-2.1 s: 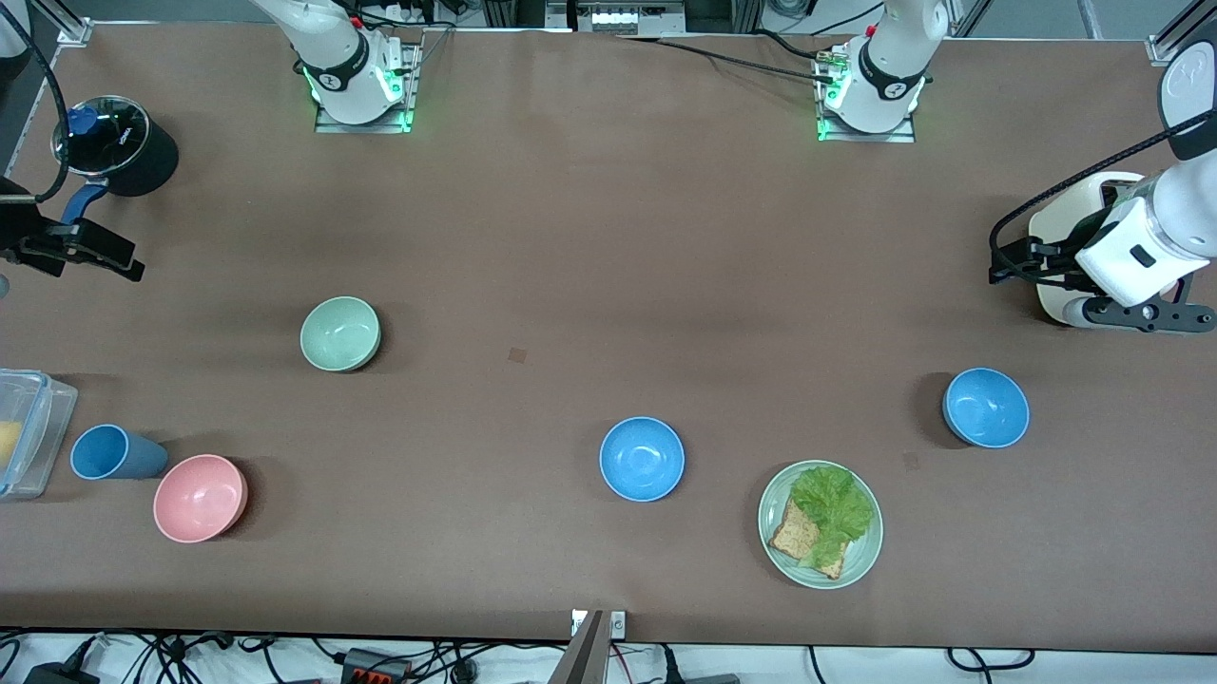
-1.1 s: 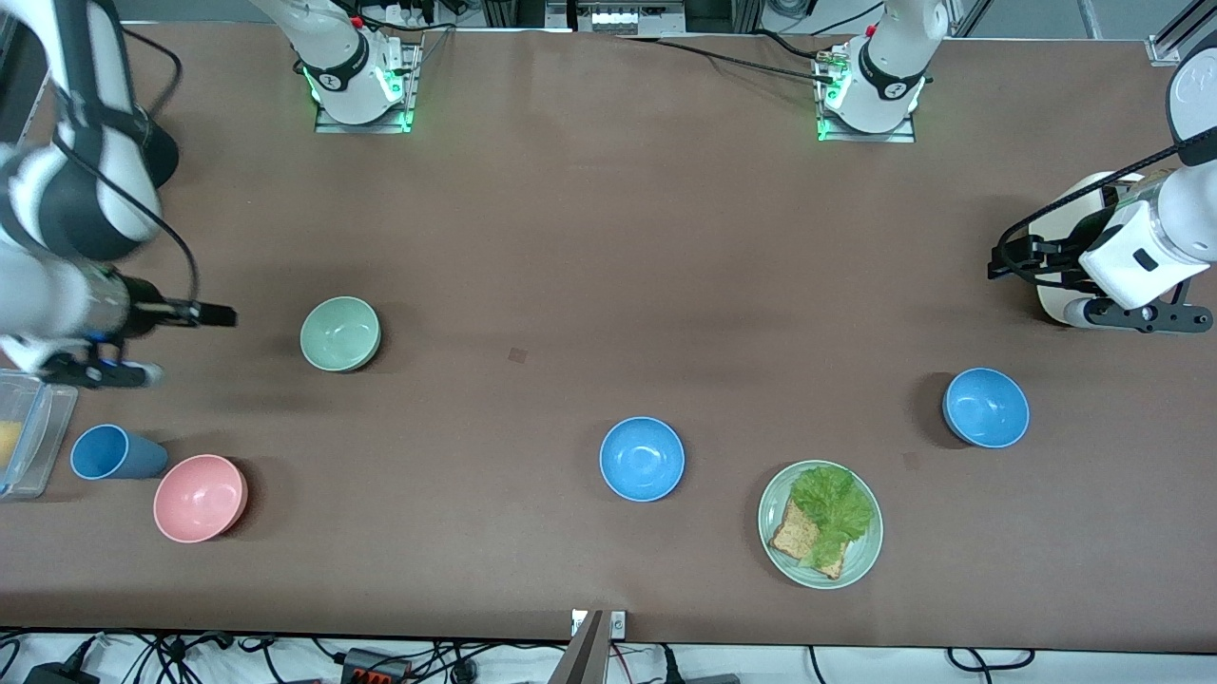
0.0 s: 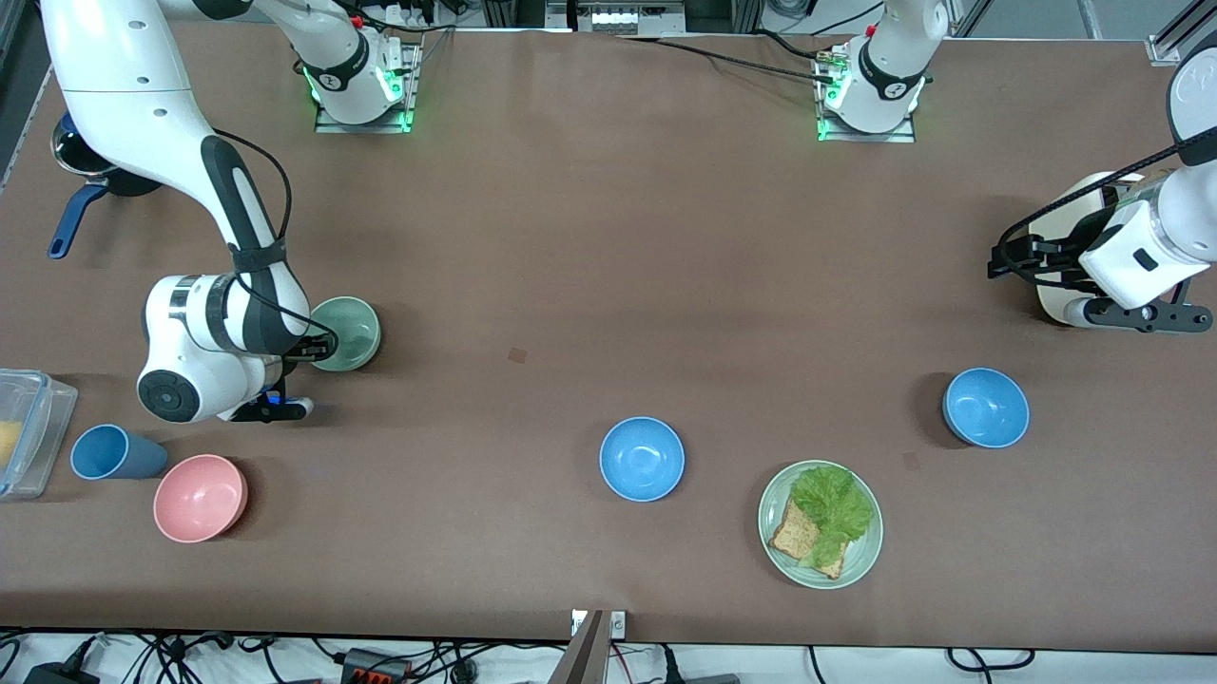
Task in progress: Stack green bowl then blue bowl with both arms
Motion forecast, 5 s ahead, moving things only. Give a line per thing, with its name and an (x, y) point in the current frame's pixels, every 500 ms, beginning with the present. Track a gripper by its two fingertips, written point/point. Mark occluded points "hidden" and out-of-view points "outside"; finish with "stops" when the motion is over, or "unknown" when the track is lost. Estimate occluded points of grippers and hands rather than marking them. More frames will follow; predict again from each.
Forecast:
green bowl: (340, 334) (361, 342) (460, 322) (559, 302) (619, 290) stops
blue bowl: (985, 408) (985, 408) (985, 408) (985, 408) (985, 408) (985, 408) (985, 408) (974, 391) (945, 351) (855, 302) (771, 287)
robot's left gripper: (992, 272)/(1059, 277) (997, 274)/(1064, 278) (1025, 310)/(1087, 310) (1026, 373)/(1081, 371) (1010, 395)/(1062, 394) (1001, 394)/(1050, 392) (993, 395)/(1025, 395) (1004, 393)/(1007, 393) (985, 359)/(988, 359) (878, 295)/(881, 294) (712, 255)/(714, 253)
robot's right gripper: (296, 338)/(326, 338) (322, 342)/(325, 341) (442, 338)/(444, 338) (554, 298)/(556, 298) (583, 284)/(586, 284) (580, 284)/(598, 284) (502, 315)/(557, 323) (374, 348)/(431, 363) (238, 357)/(299, 374) (91, 344)/(160, 352) (61, 326)/(132, 332)

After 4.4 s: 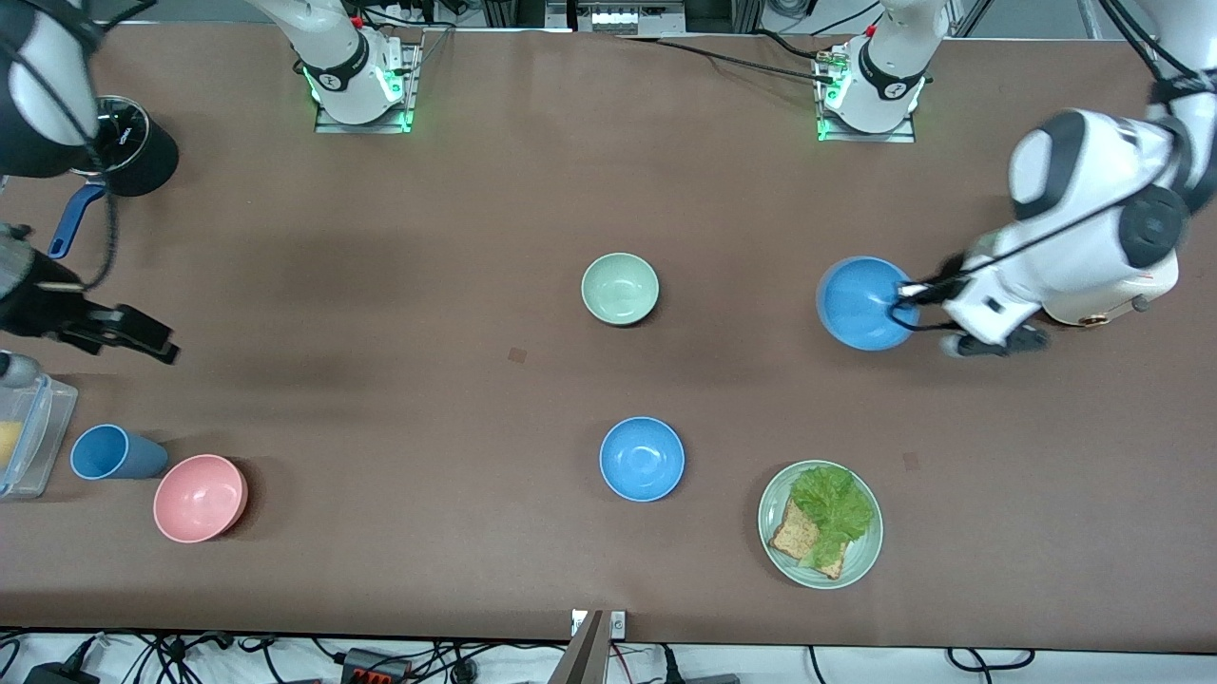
blue bowl: (867, 304) (783, 289) (699, 273) (627, 262) (620, 271) (619, 282) stops
robot's left gripper: (899, 303)/(902, 303) (731, 257)/(734, 256) (655, 243)/(657, 242) (655, 249)/(657, 248) (645, 257)/(647, 256) (645, 269)/(656, 265) (661, 284)/(678, 275) (730, 303)/(751, 298) (835, 325)/(861, 325) (942, 312)/(989, 316) (994, 282)/(1062, 284)
robot's right gripper: (106, 348)/(174, 357) (60, 328)/(131, 334) (57, 320)/(129, 325) (49, 314)/(124, 319) (48, 300)/(123, 305) (60, 281)/(134, 285) (68, 266)/(141, 269) stops

